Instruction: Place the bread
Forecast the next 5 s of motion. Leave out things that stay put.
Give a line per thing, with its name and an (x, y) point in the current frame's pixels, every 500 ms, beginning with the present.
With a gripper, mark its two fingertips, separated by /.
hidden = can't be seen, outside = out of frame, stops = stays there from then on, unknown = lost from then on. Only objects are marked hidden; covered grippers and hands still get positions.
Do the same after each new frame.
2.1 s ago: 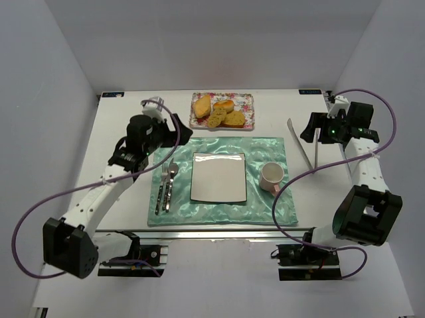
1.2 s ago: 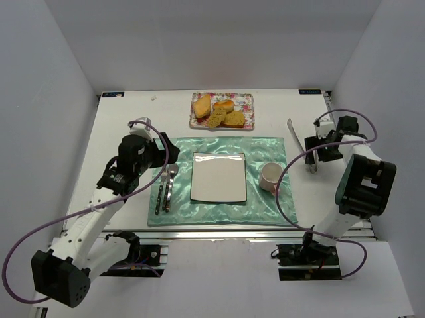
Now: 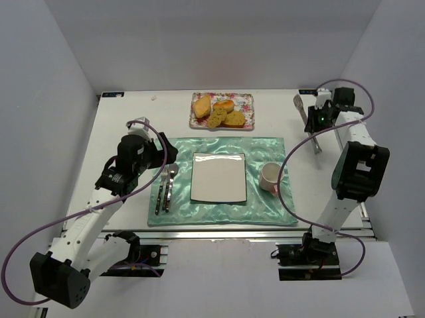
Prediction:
metal tongs: (307, 123) (275, 107) (259, 110) (248, 117) (246, 118) (250, 120) (248, 157) (243, 164) (244, 151) (231, 122) (222, 120)
oval seeded bread slice: (216, 117) (216, 117) (216, 117) (215, 117) (212, 115) (210, 115) (207, 159) (207, 171) stops
robot's left gripper: (157, 153)/(176, 150) (153, 154)/(173, 150) (148, 158)/(168, 153) (147, 159)/(167, 154) (145, 159)/(165, 153) (145, 158)/(165, 152) (147, 157)/(167, 152) (145, 159)/(165, 154) (146, 160)/(166, 155) stops
robot's right gripper: (305, 131)/(309, 130) (273, 109)/(282, 105) (250, 118)/(257, 116) (245, 124)/(250, 123) (244, 122)/(246, 122) (249, 125)/(251, 124) (248, 164)/(249, 162) (244, 170)/(246, 168) (246, 159)/(251, 157) (229, 127)/(234, 129) (220, 117)/(224, 123)

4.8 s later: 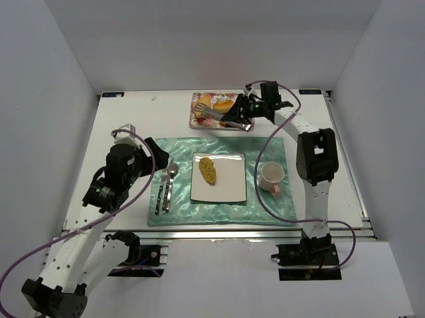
metal tongs: (222, 118) (222, 123) (222, 122) (222, 121) (222, 120) (243, 142) (263, 171) (265, 173) (266, 170) (272, 163) (296, 145)
oval seeded bread slice: (207, 170) (207, 170) (207, 170) (207, 170) (207, 170) (207, 170) (214, 173) (213, 174) (214, 173) stops
golden bread wedge: (202, 107) (202, 107) (202, 107) (202, 106) (201, 105) (206, 130) (220, 164) (220, 170) (223, 171) (229, 168) (231, 166)
robot's right gripper: (221, 120)/(226, 125) (221, 123)/(225, 130) (221, 119)/(225, 127) (220, 121)/(224, 129) (221, 122)/(221, 122) (242, 125)/(243, 124) (268, 176)/(269, 175) (268, 182)/(272, 176) (268, 178)/(272, 171) (268, 175)/(272, 168) (283, 142)/(285, 142)

